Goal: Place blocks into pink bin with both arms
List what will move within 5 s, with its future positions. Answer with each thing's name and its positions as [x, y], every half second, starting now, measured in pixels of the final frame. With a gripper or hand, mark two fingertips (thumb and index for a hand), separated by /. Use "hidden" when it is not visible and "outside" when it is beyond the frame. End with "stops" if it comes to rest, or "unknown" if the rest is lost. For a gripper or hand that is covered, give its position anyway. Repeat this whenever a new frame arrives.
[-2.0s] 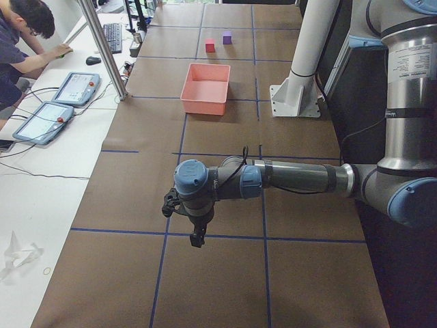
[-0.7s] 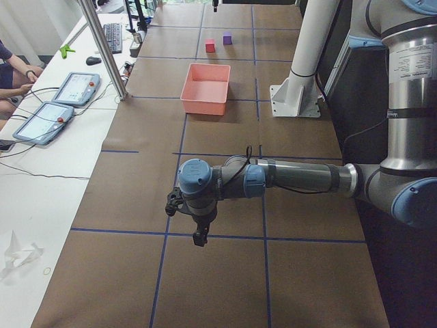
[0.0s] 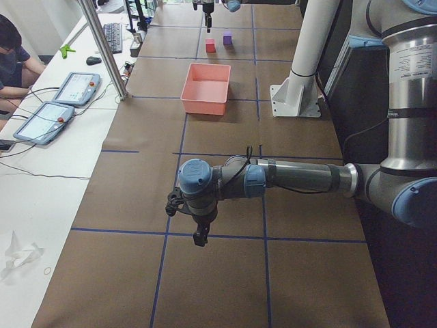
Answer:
red block: [210, 46] [210, 46] [210, 46] [209, 46] [207, 46] [200, 48] [194, 54] [196, 64] [199, 74] [201, 82] [201, 82]
robot's left gripper: [204, 241]/[212, 217] [206, 242]/[214, 218] [206, 242]/[214, 218] [207, 242]/[214, 218] [207, 243]/[214, 218] [207, 242]/[214, 218] [206, 242]/[214, 217] [205, 240]/[214, 216] [186, 224]/[198, 202] [170, 197]/[185, 180] [181, 177]/[197, 165]
robot's right gripper: [209, 32]/[207, 25] [211, 40]/[209, 34] [214, 46]/[211, 39] [213, 49]/[210, 42] [211, 50]/[209, 45] [200, 52]/[199, 48] [193, 58]/[195, 54] [200, 72]/[204, 67] [203, 71]/[207, 62] [195, 49]/[197, 41] [193, 21]/[191, 14]

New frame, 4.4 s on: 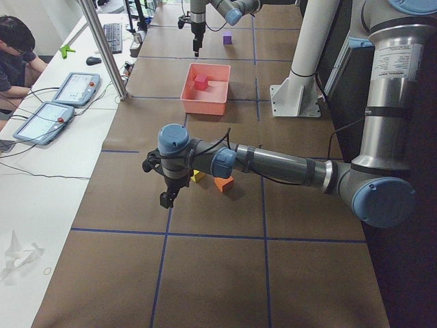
yellow block: [196, 172] [196, 172] [196, 172] [196, 172] [197, 171] [198, 170] [197, 163] [197, 139] [197, 103] [199, 82] [207, 96]
robot's left gripper: [171, 205]/[186, 186] [179, 180]/[194, 167] [180, 175]/[196, 163] [185, 177]/[199, 165] [189, 177]/[203, 164] [195, 175]/[208, 163] [196, 170]/[204, 162] [189, 149]/[196, 141] [185, 106]/[189, 97] [200, 83]/[203, 74] [202, 87]/[206, 75]
robot's right gripper: [197, 56]/[200, 47] [192, 28]/[191, 21] [199, 6]/outside [206, 0]/outside [207, 0]/outside [208, 1]/outside [208, 1]/outside [212, 0]/outside [217, 1]/outside [219, 1]/outside [223, 12]/[220, 7]

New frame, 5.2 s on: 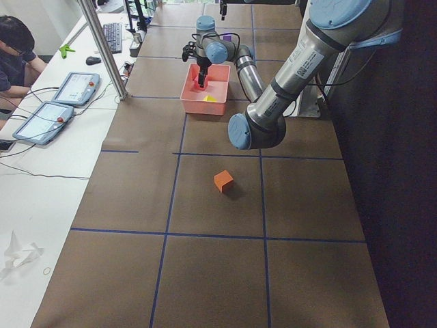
purple block: [227, 38] [227, 38] [227, 38] [227, 38] [226, 38] [219, 36] [214, 42] [214, 69] [213, 83] [210, 89] [208, 94]
hand on the left: [29, 89]/[31, 92] [29, 89]/[31, 92] [29, 89]/[31, 92] [29, 89]/[31, 92] [29, 89]/[31, 92] [18, 68]/[15, 66] [10, 53]/[3, 48] [10, 52]/[3, 47] [10, 52]/[4, 46] stops
robot's left gripper: [202, 88]/[206, 76] [203, 89]/[206, 77] [203, 89]/[206, 77] [203, 88]/[206, 76] [203, 88]/[207, 76] [204, 98]/[211, 86] [193, 121]/[205, 109] [191, 149]/[206, 138] [198, 167]/[213, 155] [204, 177]/[220, 165] [210, 180]/[225, 169]
robot's right gripper: [223, 20]/[222, 14] [226, 32]/[225, 25] [229, 36]/[227, 29] [229, 39]/[228, 33] [227, 40]/[226, 36] [221, 37]/[220, 33] [212, 41]/[214, 37] [212, 60]/[215, 54] [213, 61]/[217, 52] [212, 41]/[214, 34] [214, 30]/[213, 22]

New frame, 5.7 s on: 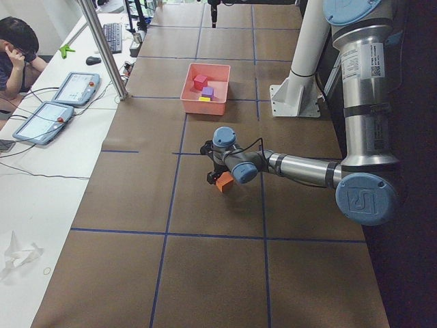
orange block: [223, 181] [224, 180] [223, 167] [218, 131] [213, 94] [210, 72] [211, 83] [211, 87] stops
hand on the left: [12, 52]/[6, 46] [13, 53]/[9, 47] [15, 57]/[13, 53] [20, 69]/[20, 67] [25, 80]/[27, 81] [29, 88]/[31, 91] stops
robot's left gripper: [215, 183]/[229, 172] [218, 186]/[230, 176] [216, 177]/[226, 170] [197, 142]/[206, 135] [198, 93]/[204, 85] [210, 70]/[213, 63] [212, 67]/[216, 57] [201, 87]/[208, 76] [171, 126]/[184, 115] [162, 182]/[176, 164] [186, 231]/[197, 208]
robot's right gripper: [214, 28]/[214, 20] [212, 26]/[212, 18] [206, 11]/[203, 4] outside outside outside outside outside outside outside outside

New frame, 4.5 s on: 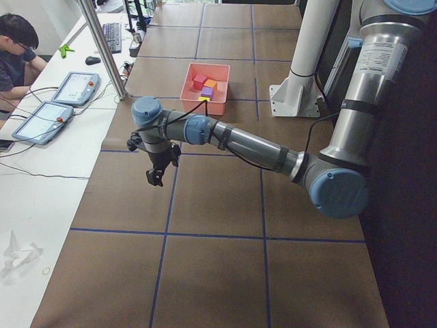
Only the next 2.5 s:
robot's left gripper: [162, 185]/[176, 167] [188, 233]/[198, 210] [201, 247]/[210, 223] stops

